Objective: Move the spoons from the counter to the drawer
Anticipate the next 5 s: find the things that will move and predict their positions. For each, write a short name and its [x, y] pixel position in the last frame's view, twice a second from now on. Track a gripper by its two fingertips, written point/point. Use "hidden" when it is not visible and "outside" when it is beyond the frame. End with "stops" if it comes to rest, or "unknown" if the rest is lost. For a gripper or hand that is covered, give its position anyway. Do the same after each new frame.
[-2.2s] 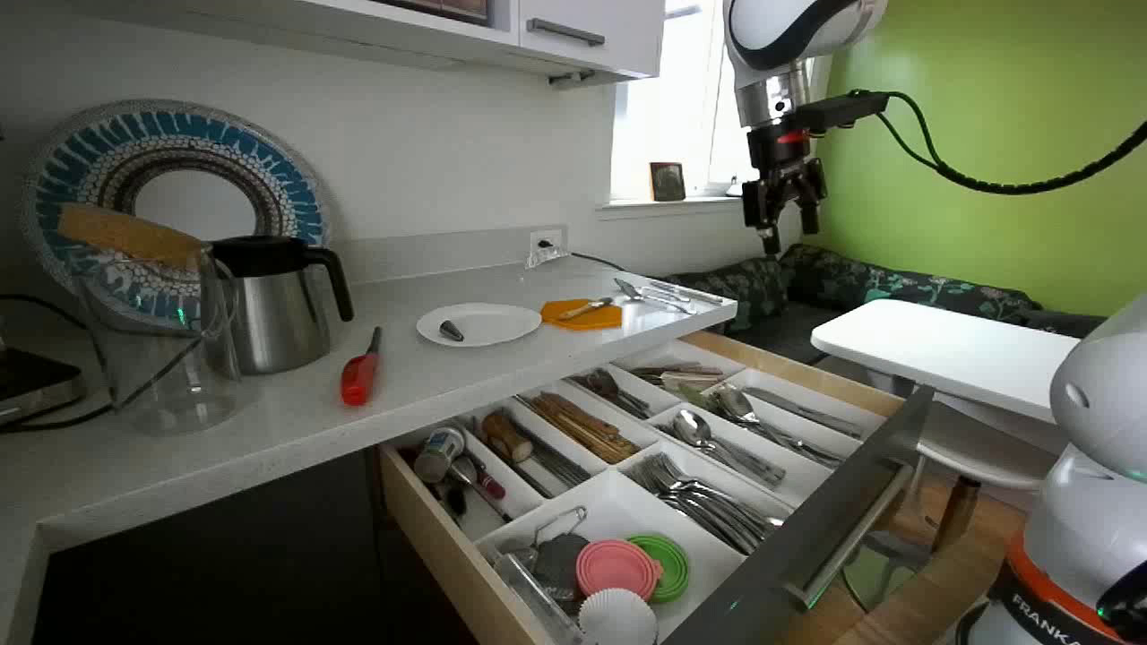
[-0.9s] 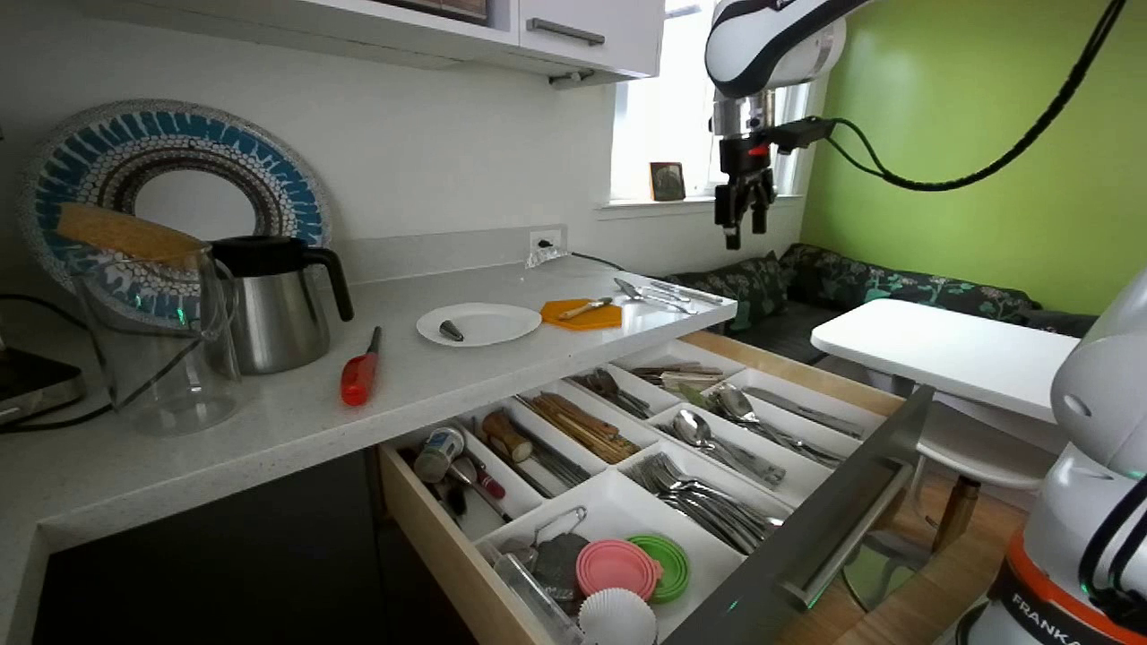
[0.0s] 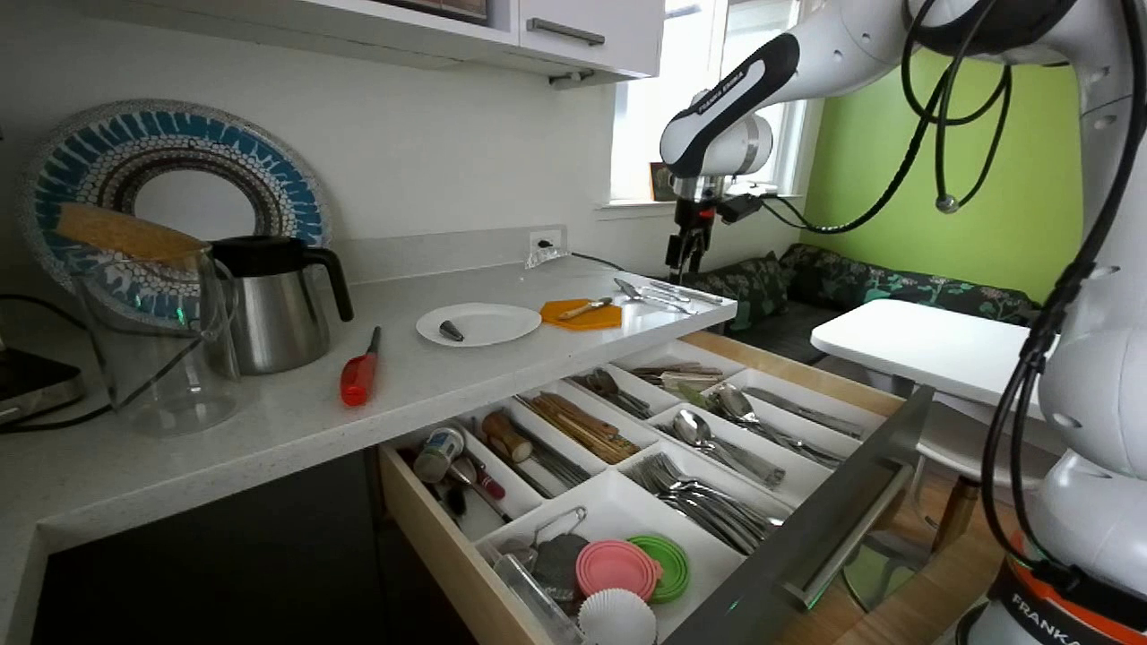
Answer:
silver spoon: [654, 301] [654, 301] [654, 301] [654, 301] [654, 301] [655, 299] [656, 296] [688, 295] [713, 323] [717, 378] [721, 381]
gripper: [694, 273]/[677, 285] [692, 275]/[675, 287] [683, 282]/[666, 294] [673, 289]/[655, 299] [662, 296]/[653, 301] [657, 302]/[655, 303] [656, 300]/[654, 300] [690, 293]/[689, 293] [708, 322]/[706, 323] [713, 382]/[711, 383] [714, 380]/[712, 382]

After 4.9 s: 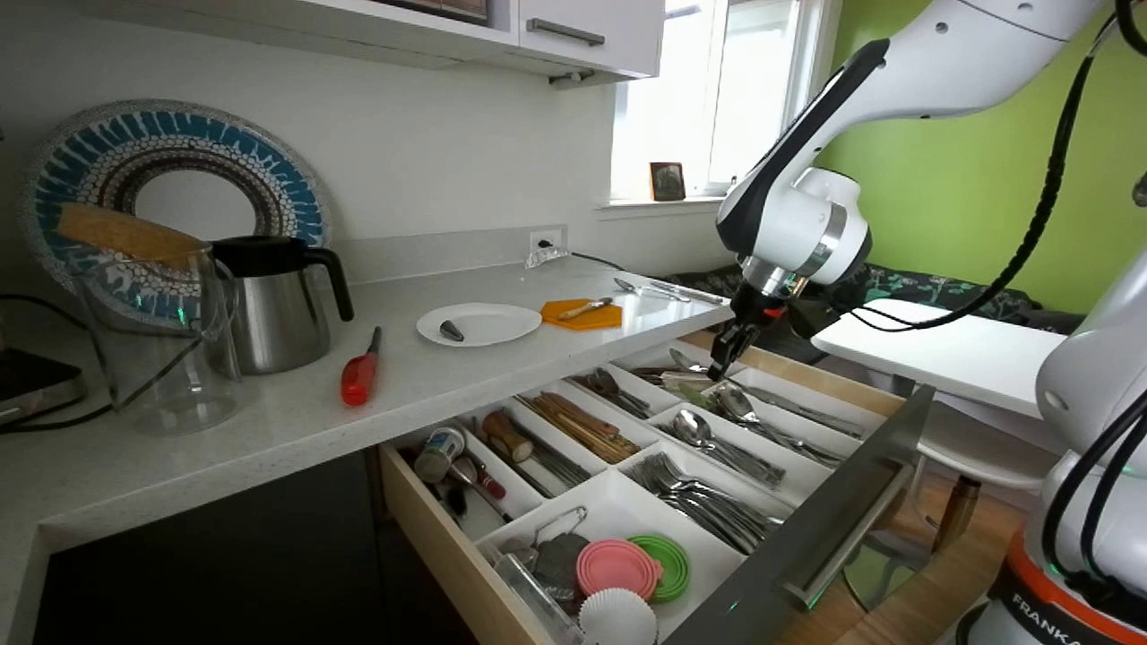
silver spoon: [719, 376] [727, 396] [737, 423] [732, 445] stops
gripper: [714, 378]/[712, 379] [720, 394]/[718, 395] [730, 424]/[728, 425] [727, 442]/[724, 443] [724, 440]/[713, 447] [718, 396]/[696, 415] [731, 338]/[717, 361] [721, 235]/[708, 250] [706, 230]/[694, 243] [704, 228]/[691, 241] [676, 243]/[663, 258]

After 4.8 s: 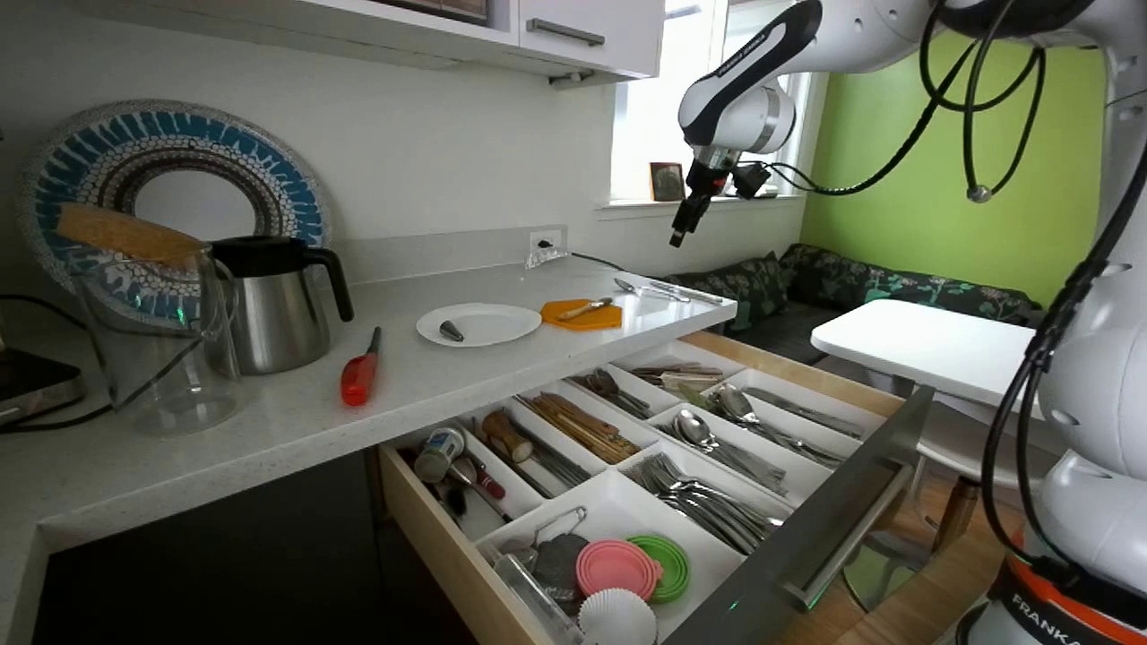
silver spoon: [649, 292] [649, 292] [649, 292] [649, 292] [649, 292] [650, 292] [667, 286] [683, 282] [691, 299] [703, 321] [719, 347]
gripper: [689, 232]/[676, 246] [670, 256]/[656, 271] [669, 269]/[654, 280] [657, 284]/[651, 288] [654, 290]/[651, 292] [652, 293]/[651, 294] [667, 288]/[665, 289] [684, 286]/[682, 287] [693, 303]/[691, 304] [704, 322]/[702, 323] [721, 354]/[719, 356]

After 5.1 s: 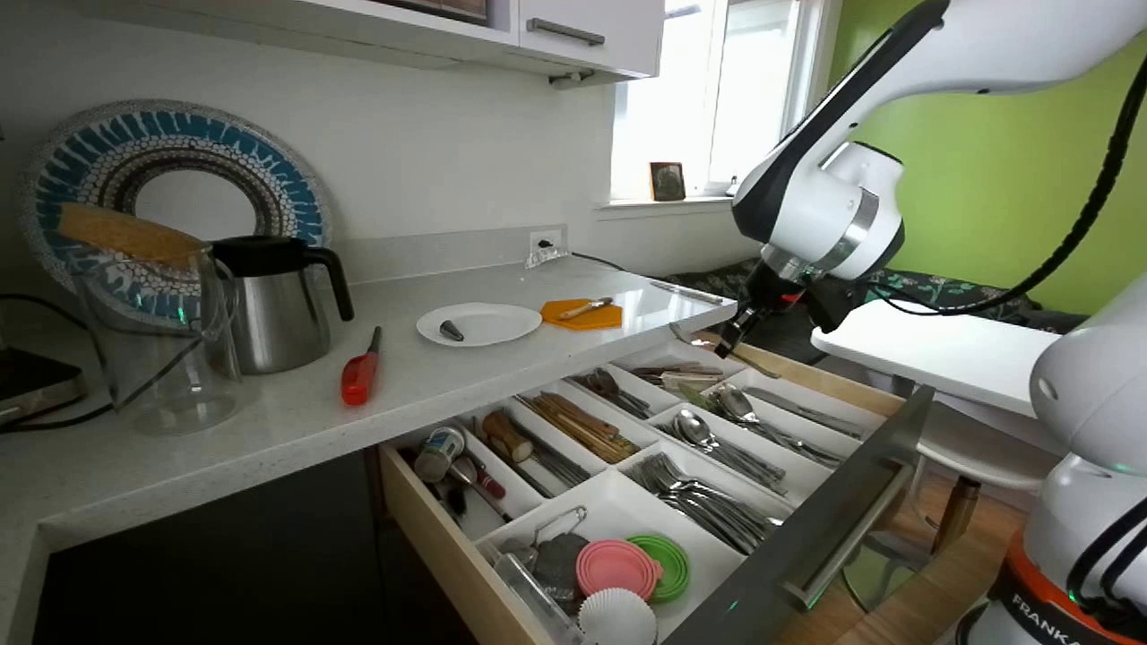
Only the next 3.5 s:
silver spoon: [720, 349] [719, 351] [719, 369] [724, 403] [729, 438] [730, 444] stops
gripper: [721, 354]/[719, 356] [720, 351]/[718, 353] [717, 372]/[715, 374] [721, 411]/[718, 413] [726, 440]/[723, 442] [724, 424]/[709, 431] [727, 361]/[701, 376] [752, 271]/[725, 278]

